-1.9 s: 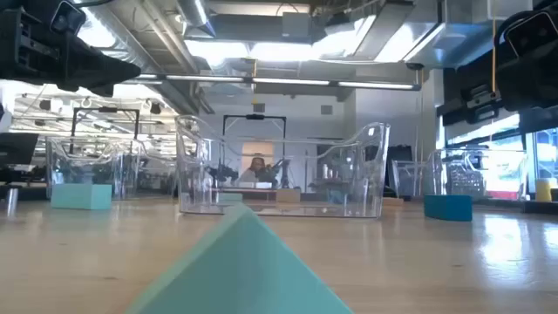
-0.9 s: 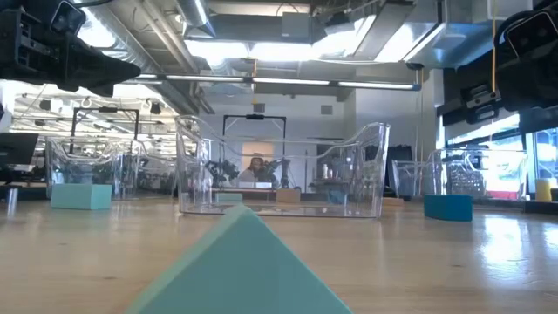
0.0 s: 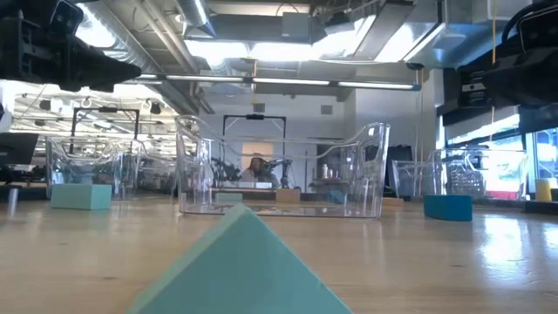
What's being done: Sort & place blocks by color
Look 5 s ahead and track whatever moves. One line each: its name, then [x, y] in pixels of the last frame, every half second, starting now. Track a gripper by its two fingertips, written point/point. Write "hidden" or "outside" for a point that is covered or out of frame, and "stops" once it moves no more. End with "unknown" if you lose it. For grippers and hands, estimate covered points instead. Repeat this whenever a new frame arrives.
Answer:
robot's left gripper: [138, 70]/[136, 70] [137, 53]/[136, 52] [123, 100]/[121, 99] [118, 95]/[117, 93] [108, 89]/[106, 87] [86, 88]/[82, 79] [101, 120]/[77, 102] [99, 169]/[75, 169] [105, 196]/[84, 204] [112, 199]/[95, 209] [104, 202]/[94, 208]
robot's right gripper: [486, 79]/[484, 79] [486, 77]/[484, 78] [475, 83]/[474, 83] [433, 109]/[432, 109] stops

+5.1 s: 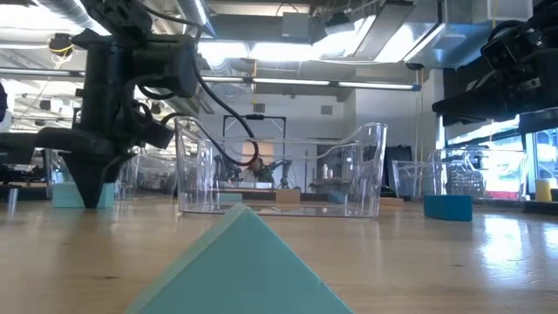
mint green rectangular block: [84, 195] [96, 167] [138, 122] [164, 94] [136, 124] [121, 158] [112, 184] [111, 189] stops
robot's left gripper: [101, 203]/[92, 207] [115, 171]/[107, 172] [170, 101]/[172, 97] [170, 100]/[176, 100] [146, 135]/[154, 136] [124, 166]/[134, 167] [124, 171]/[136, 172] [177, 115]/[185, 114] [185, 53]/[187, 45] [164, 19]/outside [110, 16]/outside
robot's right gripper: [433, 109]/[432, 109] [433, 108]/[432, 109] [433, 109]/[432, 109] [434, 86]/[433, 86] [426, 53]/[426, 53] [413, 59]/[413, 60] [411, 63]/[411, 63] [410, 61]/[410, 61] [408, 52]/[408, 53] [436, 26]/[436, 27] outside

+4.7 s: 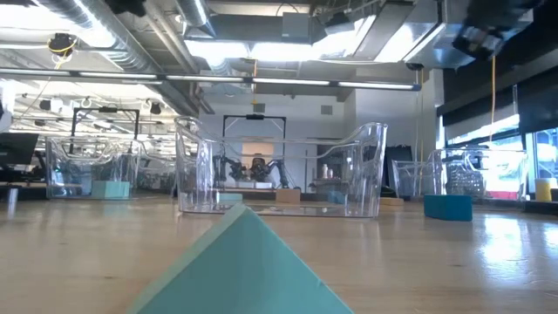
robot's left gripper: [141, 13]/outside [109, 17]/outside [98, 13]/outside [94, 10]/outside stops
robot's right gripper: [476, 19]/[476, 19] outside outside outside outside outside outside outside outside outside outside

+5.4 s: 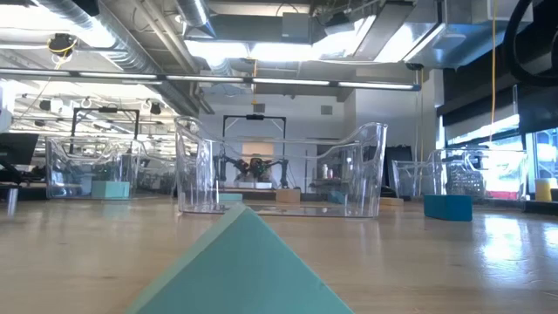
wooden half-round block: hidden hidden hidden hidden hidden [436, 75] [449, 111] [455, 170] [457, 189] [452, 200] [452, 200]
robot's left gripper: [94, 10]/outside [90, 9]/outside [89, 9]/outside [90, 9]/outside outside [166, 2]/outside [204, 24]/[204, 18] [221, 50]/[222, 44] [227, 48]/[228, 41] stops
robot's right gripper: outside outside outside outside outside [418, 82]/[435, 81] [438, 118]/[451, 115] [447, 178]/[459, 176] [445, 189]/[458, 188] [440, 184]/[460, 182] [423, 115]/[445, 117]

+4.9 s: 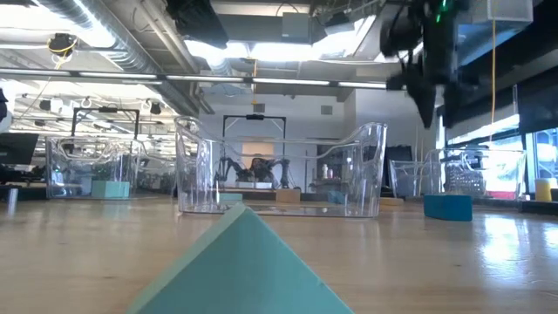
dark blue block: [448, 208] [448, 208] [448, 208] [449, 207] [448, 196] [417, 140] [336, 102] [299, 157] [296, 173] [292, 200] [293, 200]
clear plastic bin: [280, 170] [280, 170] [280, 170] [278, 170] [276, 170] [275, 170] [275, 170] [273, 169] [265, 165] stops
robot's left gripper: [227, 48]/[228, 42] [227, 46]/[226, 38] [227, 43]/[225, 36] [227, 43]/[225, 36] [226, 44]/[224, 37] [224, 46]/[222, 39] [213, 45]/[207, 34] [205, 50]/[200, 37] [205, 50]/[200, 37] [192, 50]/[186, 37] [164, 16]/outside
robot's right gripper: [427, 127]/[448, 127] [426, 103]/[454, 108] [431, 160]/[465, 163] [434, 214]/[468, 220] [440, 217]/[461, 219] [414, 141]/[430, 142] [322, 105]/[335, 112] [293, 170]/[306, 176] [291, 177]/[308, 183] [242, 110]/[257, 122] [216, 138]/[227, 149]

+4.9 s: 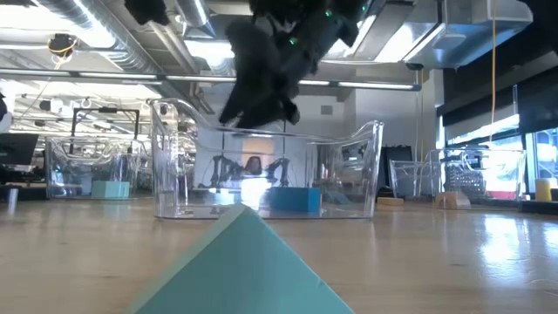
robot's left gripper: [168, 22]/[159, 5] [161, 12]/outside [160, 13]/outside [61, 6]/outside outside outside outside outside outside outside outside
robot's right gripper: [221, 124]/[232, 136] [213, 171]/[225, 174] [222, 169]/[235, 169] [230, 60]/[240, 71] outside outside outside stops

